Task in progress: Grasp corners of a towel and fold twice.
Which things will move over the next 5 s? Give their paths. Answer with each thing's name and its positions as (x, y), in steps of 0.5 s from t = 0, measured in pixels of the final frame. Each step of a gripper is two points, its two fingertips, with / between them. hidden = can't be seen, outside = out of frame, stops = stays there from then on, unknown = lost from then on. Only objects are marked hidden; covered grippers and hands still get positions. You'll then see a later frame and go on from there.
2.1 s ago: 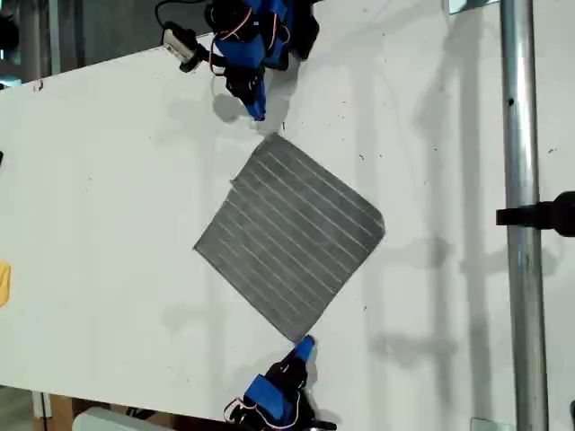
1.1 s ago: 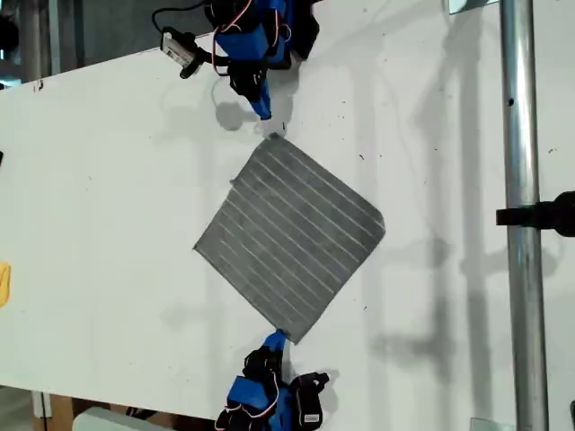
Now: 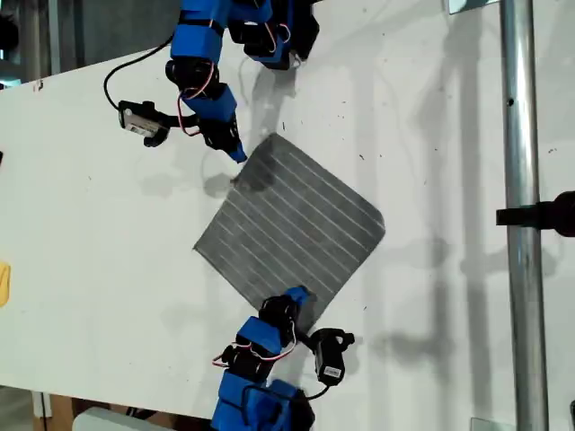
grey striped towel: (289, 236) (289, 236) (289, 236) (289, 235) (292, 236) (299, 246) (297, 260) stops
robot's left gripper: (303, 287)/(303, 287) (314, 273)/(314, 273) (323, 266)/(323, 266) (333, 259)/(333, 259) (335, 269)/(335, 269) (320, 302)/(320, 302) (308, 312)/(308, 312) (283, 312)/(283, 312) (282, 332)/(282, 332) (284, 334)/(284, 334) (287, 335)/(287, 335)
robot's right gripper: (238, 159)/(238, 159) (220, 187)/(220, 187) (234, 194)/(234, 194) (249, 194)/(249, 194) (260, 186)/(260, 185) (292, 169)/(292, 169) (294, 172)/(294, 172) (253, 168)/(253, 168) (250, 150)/(250, 149) (263, 153)/(257, 144) (284, 155)/(259, 140)

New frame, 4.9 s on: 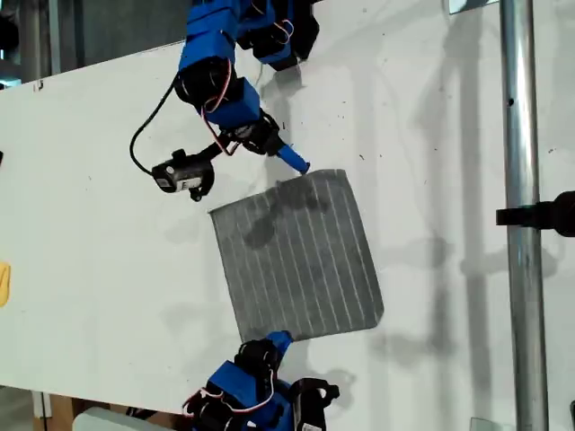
robot's left gripper: (287, 335)/(287, 335) (288, 333)/(288, 333) (291, 334)/(291, 334) (293, 337)/(293, 337) (294, 336)/(294, 336) (319, 321)/(319, 321) (328, 314)/(339, 299) (340, 315)/(355, 295) (359, 316)/(372, 296) (373, 311)/(375, 307) (368, 315)/(368, 315)
robot's right gripper: (276, 154)/(253, 138) (302, 168)/(276, 154) (314, 171)/(288, 158) (320, 171)/(298, 161) (321, 179)/(321, 179) (322, 180)/(321, 180) (322, 182)/(322, 182) (322, 182)/(322, 182) (322, 182)/(322, 182) (323, 182)/(323, 181) (328, 176)/(328, 176)

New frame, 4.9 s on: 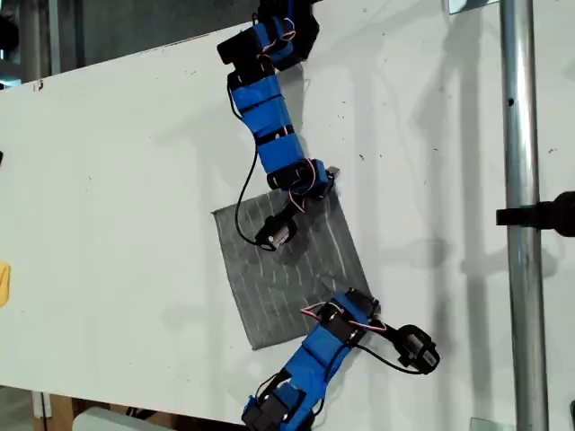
grey striped towel: (293, 260) (310, 253) (305, 252) (289, 255) (267, 258) (267, 258) (271, 257) (276, 255) stops
robot's left gripper: (370, 313)/(371, 312) (375, 312)/(376, 312) (353, 317)/(353, 317) (291, 320)/(292, 320) (261, 327)/(261, 327) (282, 323)/(282, 323) (294, 321)/(294, 321) (292, 331)/(294, 314) (289, 354)/(288, 345) (299, 344)/(299, 343) (310, 342)/(310, 341)
robot's right gripper: (326, 181)/(325, 180) (347, 167)/(347, 167) (320, 181)/(320, 181) (263, 198)/(262, 198) (229, 201)/(229, 200) (258, 196)/(258, 196) (266, 193)/(265, 193) (263, 184)/(247, 168) (249, 156)/(236, 134) (264, 107)/(264, 73) (272, 104)/(279, 75)

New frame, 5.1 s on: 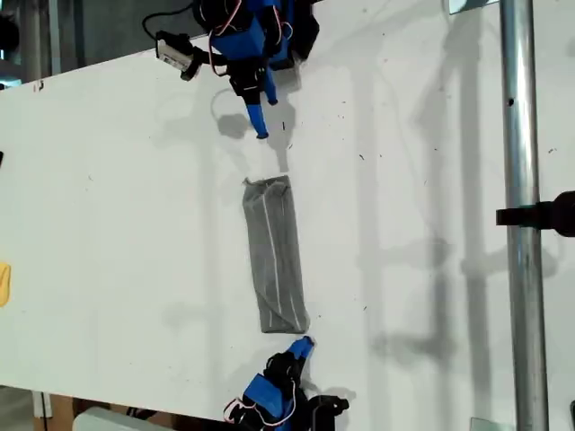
grey striped towel: (276, 255) (276, 255) (277, 258) (278, 264) (282, 245) (289, 189) (295, 185) (296, 197) stops
robot's left gripper: (309, 341)/(309, 341) (307, 340)/(307, 340) (307, 340)/(307, 340) (308, 341)/(308, 340) (308, 340)/(308, 340) (308, 340)/(308, 340) (308, 340)/(308, 340) (308, 340)/(308, 340) (303, 337)/(303, 337) (298, 335)/(298, 335) (297, 334)/(297, 334)
robot's right gripper: (271, 108)/(278, 77) (259, 145)/(265, 114) (264, 185)/(268, 153) (272, 209)/(272, 190) (276, 182)/(275, 178) (267, 115)/(267, 112) (284, 184)/(284, 181) (280, 215)/(273, 190) (215, 183)/(216, 174) (250, 120)/(250, 119) (260, 116)/(262, 112)

